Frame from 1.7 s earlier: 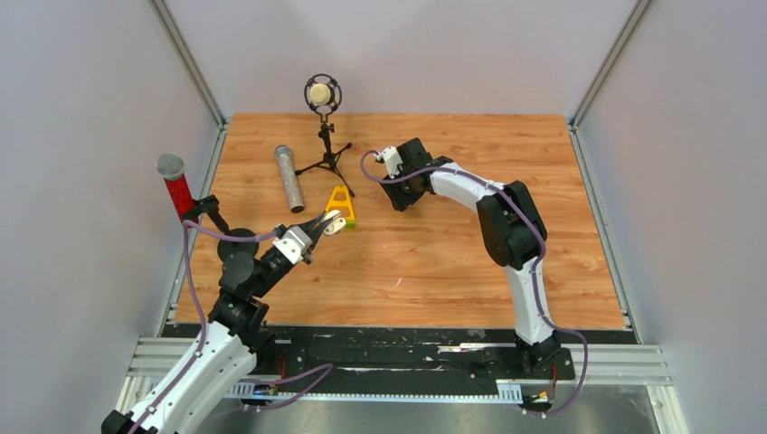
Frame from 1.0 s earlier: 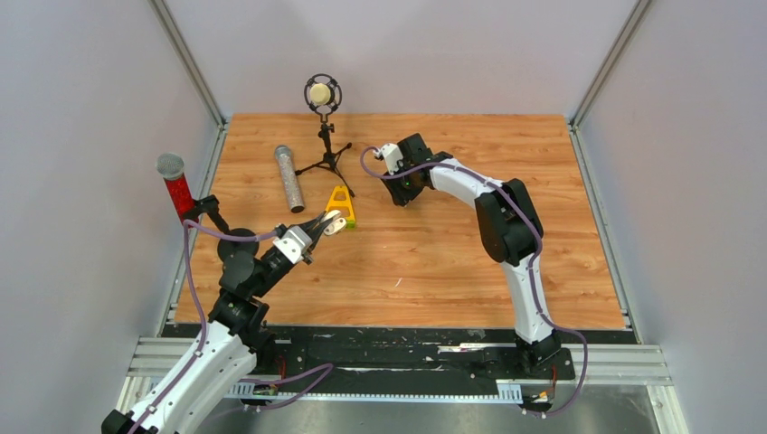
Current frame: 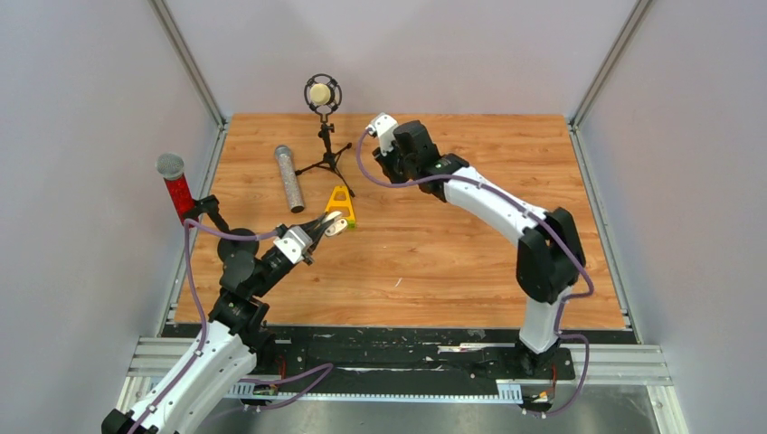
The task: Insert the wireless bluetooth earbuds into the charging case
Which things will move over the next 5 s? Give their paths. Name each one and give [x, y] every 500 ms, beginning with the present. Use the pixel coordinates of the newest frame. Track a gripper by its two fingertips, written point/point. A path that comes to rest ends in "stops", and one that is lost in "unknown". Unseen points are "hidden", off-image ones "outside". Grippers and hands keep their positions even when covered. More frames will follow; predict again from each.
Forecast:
first white earbud: hidden [342, 194] [338, 200] [334, 208] stops
robot's right gripper: [386, 172]/[391, 168] [340, 184]/[344, 177] [335, 208]/[338, 201] stops

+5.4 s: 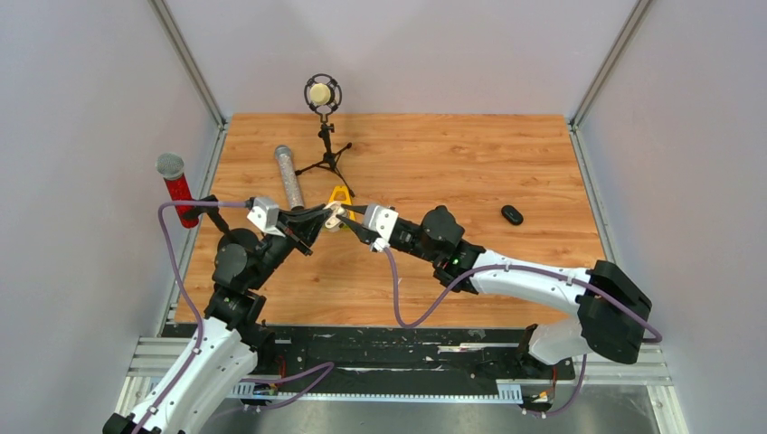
white charging case: [333, 217] [331, 215] [332, 213] [336, 216] [346, 228] [355, 239] [355, 239] [357, 239] [360, 238] [368, 230] [395, 223]
robot's left gripper: [327, 206]/[327, 206] [326, 206]/[326, 206] [326, 204]/[326, 204] [329, 205]/[329, 205] [344, 218]/[344, 218] [353, 227]/[353, 227] [354, 227]/[354, 227] [354, 225]/[354, 225] [346, 208]/[358, 236] [333, 194]/[354, 224] [331, 215]/[343, 232]
robot's right gripper: [337, 214]/[340, 206] [334, 215]/[337, 207] [332, 230]/[338, 207] [350, 231]/[363, 189] [367, 238]/[372, 201] [364, 228]/[364, 206] [361, 228]/[360, 215] [359, 224]/[359, 223] [360, 223]/[360, 221] [371, 217]/[372, 214] [401, 212]/[402, 210]

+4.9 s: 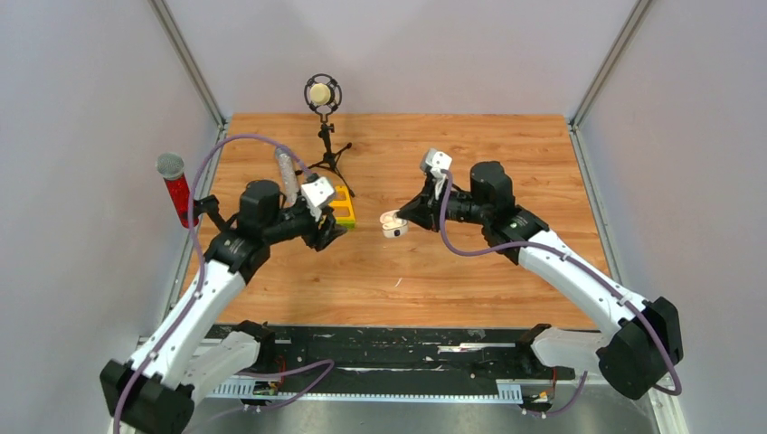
white charging case: [393, 224] [401, 219] stops
robot's left gripper: [334, 211]/[346, 229] [299, 228]/[311, 243] [300, 223]/[314, 237] [306, 232]/[313, 241] [298, 227]/[312, 241] [297, 235]/[309, 250] [299, 247]/[310, 261] [299, 247]/[310, 260] [303, 238]/[312, 240] stops
robot's right gripper: [398, 212]/[399, 210] [409, 205]/[410, 202] stops

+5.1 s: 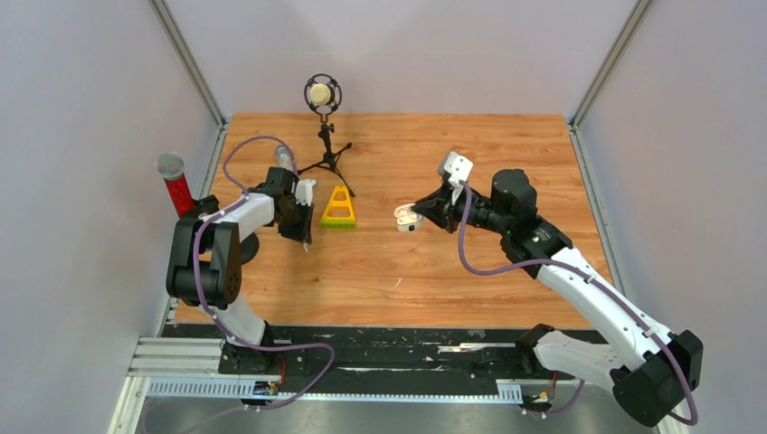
white charging case: [407, 218] [404, 216] [368, 213] [344, 182] [338, 171] [336, 172] [334, 175] stops
second white earbud: [306, 246] [304, 222] hidden [321, 181] [328, 176] hidden hidden hidden hidden hidden hidden
robot's left gripper: [307, 241]/[310, 242] [306, 214]/[309, 215] [323, 153]/[327, 156] [321, 177]/[325, 181] [328, 178]/[331, 181] [327, 165]/[331, 168] [323, 162]/[327, 166] [325, 165]/[328, 168] [326, 167]/[330, 170] [329, 170]/[332, 173] [329, 174]/[332, 178]
robot's right gripper: [413, 206]/[414, 204] [409, 205]/[411, 203] [377, 201]/[378, 199] [355, 174]/[358, 172] [348, 164]/[351, 162] [346, 170]/[349, 168] stops

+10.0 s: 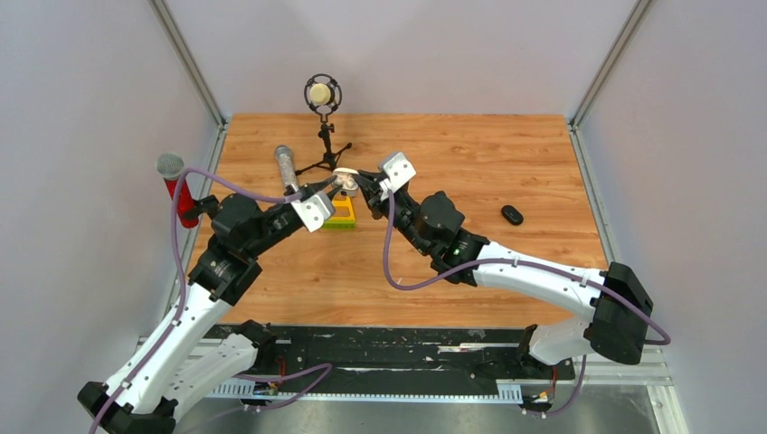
white charging case: [345, 181] [344, 180] [345, 179] [352, 178] [347, 194] [343, 196] [343, 197] [340, 201] [348, 218] [347, 222] [339, 203]
first white earbud: [350, 185] [349, 184] [350, 183] [358, 182] [353, 197] [349, 200] [349, 200] [347, 204] [354, 218] hidden hidden
second white earbud: [339, 182] [339, 182] [340, 182] [347, 182] [341, 200] [338, 203] [338, 203] [335, 206] [343, 219] hidden hidden
robot's left gripper: [339, 179]/[342, 183] [335, 174]/[350, 199] [327, 174]/[347, 207] [322, 183]/[348, 217] [344, 191]/[358, 217] [351, 199]/[357, 212] [351, 201]/[356, 210] [344, 200]/[350, 209] [354, 225]/[357, 236] [353, 221]/[356, 231] [342, 207]/[347, 213]
robot's right gripper: [354, 174]/[357, 172] [354, 173]/[356, 172] [356, 168]/[358, 166] [363, 167]/[365, 164] [352, 185]/[354, 182] [350, 186]/[351, 183] [348, 186]/[349, 183] [357, 200]/[371, 171] [342, 182]/[343, 181] [343, 213]/[343, 212] [365, 212]/[375, 184]

